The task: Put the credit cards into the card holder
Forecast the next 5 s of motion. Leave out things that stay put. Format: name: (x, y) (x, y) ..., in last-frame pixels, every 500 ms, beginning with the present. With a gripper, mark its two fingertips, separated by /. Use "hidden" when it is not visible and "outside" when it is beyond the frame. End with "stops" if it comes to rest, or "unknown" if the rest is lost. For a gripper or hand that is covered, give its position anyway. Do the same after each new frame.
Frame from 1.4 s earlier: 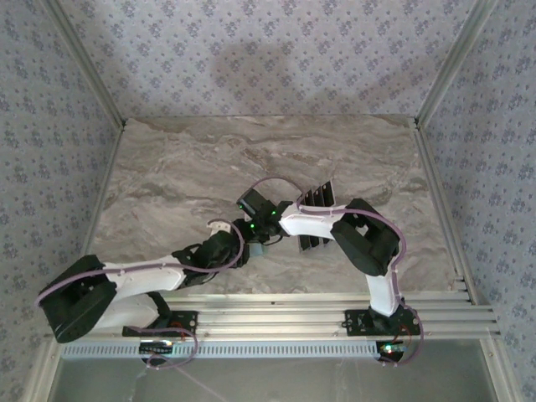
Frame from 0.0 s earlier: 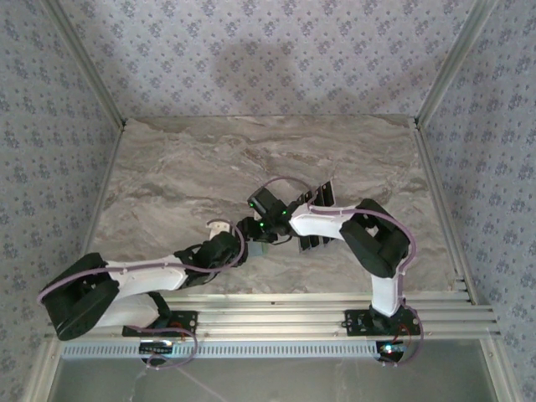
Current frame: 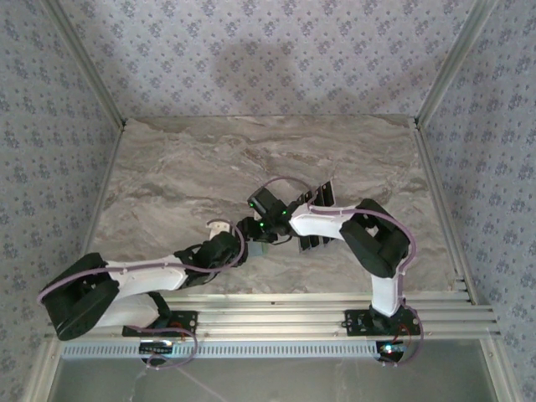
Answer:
robot's left gripper: (222, 245)/(242, 245) (214, 243)/(235, 242) (207, 244)/(229, 243) (211, 249)/(233, 250) (212, 249)/(234, 250) (214, 248)/(235, 249) (214, 248)/(235, 249) (200, 245)/(224, 243) (192, 253)/(217, 249) (189, 243)/(218, 237) (195, 227)/(224, 222)
robot's right gripper: (239, 237)/(253, 238) (233, 236)/(247, 238) (219, 235)/(233, 236) (218, 236)/(232, 237) (220, 236)/(234, 237) (233, 230)/(248, 232) (236, 236)/(250, 238) (213, 232)/(227, 233) (214, 237)/(228, 238) (253, 207)/(269, 208) (301, 234)/(313, 233)

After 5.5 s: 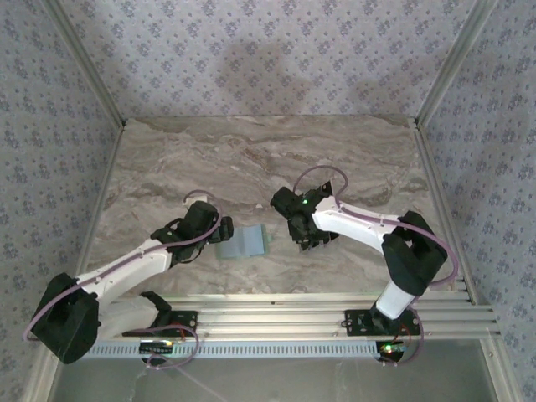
black credit card: (304, 239) (304, 239) (304, 237) (300, 229) (298, 229) (297, 227) (296, 224) (280, 219) (254, 228) (249, 240) (252, 240)
robot's left gripper: (197, 228)/(226, 223) (198, 228)/(226, 224) (198, 226)/(227, 222) (198, 226)/(227, 222) (199, 227)/(227, 223) (200, 227)/(228, 222) (200, 227)/(228, 223) (197, 233)/(226, 228) (199, 242)/(228, 240) stops
robot's right gripper: (305, 236)/(314, 234) (304, 234)/(313, 233) (303, 234)/(310, 233) (301, 233)/(306, 233) (303, 234)/(306, 234) (304, 233)/(306, 233) (304, 231)/(304, 231) (283, 217)/(283, 217) (254, 226)/(254, 226) (251, 237)/(251, 237) (255, 238)/(255, 238)

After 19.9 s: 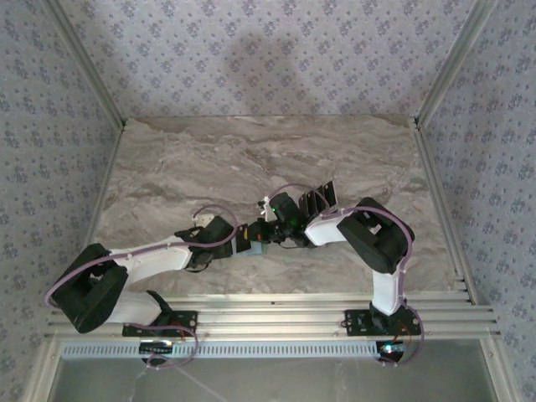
black credit card: (244, 238) (243, 239) (243, 239) (243, 240) (243, 240) (240, 240) (240, 240) (237, 240) stops
robot's left gripper: (198, 248)/(223, 244) (198, 248)/(223, 244) (198, 248)/(223, 244) (198, 248)/(223, 244) (197, 248)/(222, 244) (194, 249)/(219, 244) (194, 250)/(219, 244) (194, 250)/(219, 244) (194, 250)/(219, 244) (185, 240)/(212, 231) (180, 252)/(205, 242)
robot's right gripper: (246, 236)/(246, 236) (244, 237)/(244, 237) (245, 238)/(245, 238) (243, 237)/(247, 238) (244, 236)/(257, 238) (248, 238)/(255, 238) (245, 239)/(252, 239) (245, 239)/(247, 239) stops

